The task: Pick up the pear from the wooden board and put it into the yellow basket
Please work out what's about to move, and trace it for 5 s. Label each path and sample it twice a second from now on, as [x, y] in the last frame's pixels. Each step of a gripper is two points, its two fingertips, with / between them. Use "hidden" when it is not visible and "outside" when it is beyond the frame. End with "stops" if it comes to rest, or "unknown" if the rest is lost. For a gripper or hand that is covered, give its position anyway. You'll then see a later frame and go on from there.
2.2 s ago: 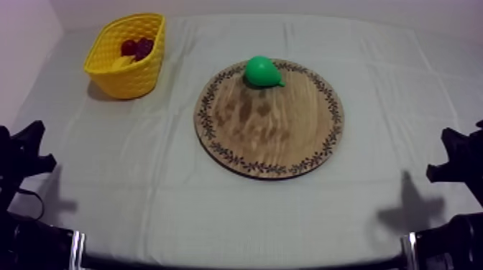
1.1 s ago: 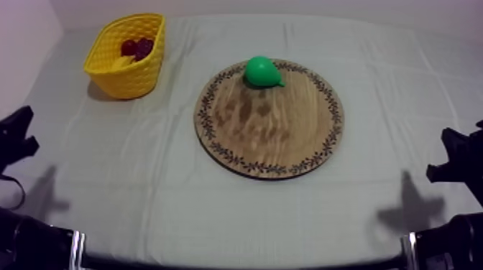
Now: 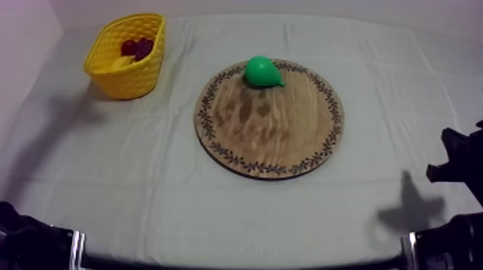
robot's left gripper: outside outside outside outside outside/[240, 11] outside/[232, 27] [218, 22]/[240, 57] [239, 53]/[256, 89] [249, 57]/[266, 92] [253, 58]/[267, 86] [253, 56]/[265, 79]

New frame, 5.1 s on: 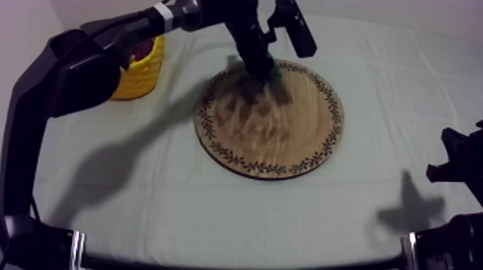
green pear: [260, 66] [211, 54] [161, 42] [120, 32] [120, 29] [127, 43] [126, 57] [132, 68] stops
robot's left gripper: [252, 53]/[264, 76] [229, 25]/[243, 47] [153, 18]/[169, 37] [106, 26]/[130, 37] [108, 30]/[132, 34] [118, 40]/[141, 43] [107, 36]/[143, 41] [86, 19]/[115, 20] outside [18, 30]/[18, 30] [32, 105]/[32, 105]

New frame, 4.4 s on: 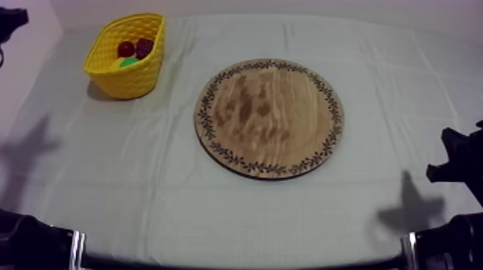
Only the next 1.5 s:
robot's left gripper: [22, 16]/[22, 16] [26, 92]/[26, 92] [42, 128]/[42, 128] [37, 128]/[37, 128]

